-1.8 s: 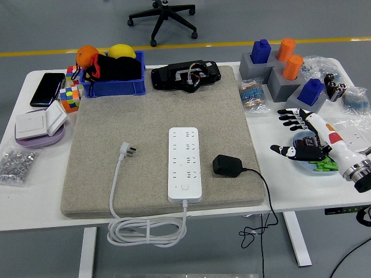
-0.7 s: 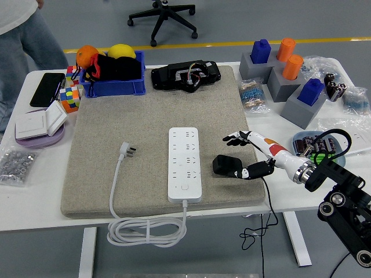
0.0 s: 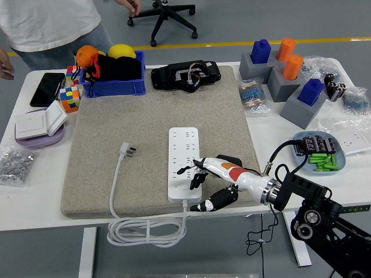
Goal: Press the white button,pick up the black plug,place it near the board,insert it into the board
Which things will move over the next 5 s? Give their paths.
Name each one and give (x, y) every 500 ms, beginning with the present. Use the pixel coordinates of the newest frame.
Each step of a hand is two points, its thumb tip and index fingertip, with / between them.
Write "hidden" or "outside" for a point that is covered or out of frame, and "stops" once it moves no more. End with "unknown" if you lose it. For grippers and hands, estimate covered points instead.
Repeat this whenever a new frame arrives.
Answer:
white and black robot hand: (190, 209)/(177, 173) (186, 217)/(173, 186) (189, 214)/(178, 186) (193, 210)/(182, 186) (196, 210)/(185, 186) (197, 210)/(186, 188) (196, 206)/(185, 183) (197, 184)/(189, 160) (206, 165)/(201, 135) (215, 176)/(214, 138) (222, 178)/(220, 144)
human hand on the left: (14, 72)/(13, 79) (33, 56)/(30, 60) (58, 49)/(56, 53) (78, 44)/(76, 48) (77, 46)/(75, 51) stops
human hand with watch on the right: (132, 14)/(137, 15) (157, 76)/(174, 82) (162, 109)/(189, 113) (165, 135)/(200, 137) stops

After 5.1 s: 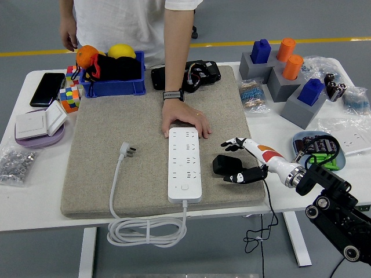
black plug adapter: (227, 166) (227, 166) (227, 166) (224, 166) (217, 160) (207, 162) (200, 165) (198, 168) (198, 169) stops
white and black robot hand: (223, 179)/(221, 145) (224, 178)/(221, 153) (225, 175)/(222, 155) (222, 176)/(218, 155) (216, 170)/(210, 149) (206, 172)/(199, 152) (200, 175)/(191, 155) (199, 178)/(190, 157) (199, 179)/(190, 158) stops

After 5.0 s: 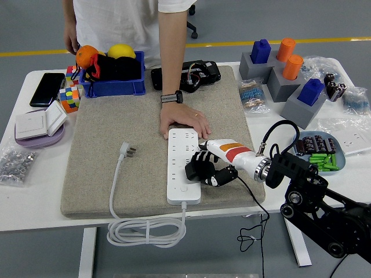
white and black robot hand: (201, 181)/(191, 160) (200, 183)/(191, 162) (201, 186)/(190, 162) (200, 186)/(188, 158) (196, 184)/(188, 148) (195, 189)/(189, 157) (193, 192)/(191, 166) (189, 192)/(189, 167) (181, 196)/(177, 173) (177, 199)/(172, 177) (176, 203)/(170, 182)
human hand on the left: (78, 50)/(76, 55) (68, 56)/(65, 61) (57, 64)/(49, 70) (50, 69)/(39, 75) stops

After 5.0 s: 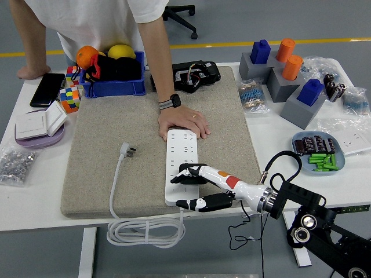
white and black robot hand: (176, 203)/(170, 182) (178, 185)/(173, 163) (215, 138)/(213, 116) (270, 128)/(275, 110) (314, 114)/(323, 97) (329, 106)/(340, 86) (331, 116)/(343, 98) (330, 125)/(343, 108) (328, 124)/(341, 107) (321, 129)/(332, 114) (322, 134)/(332, 120)
human hand on the left: (50, 69)/(38, 75) (50, 68)/(34, 73) (48, 27)/(46, 31) outside outside outside outside outside outside outside outside
human hand with watch on the right: (165, 140)/(198, 138) (165, 140)/(198, 138) (162, 92)/(192, 91) outside outside outside outside outside outside outside outside

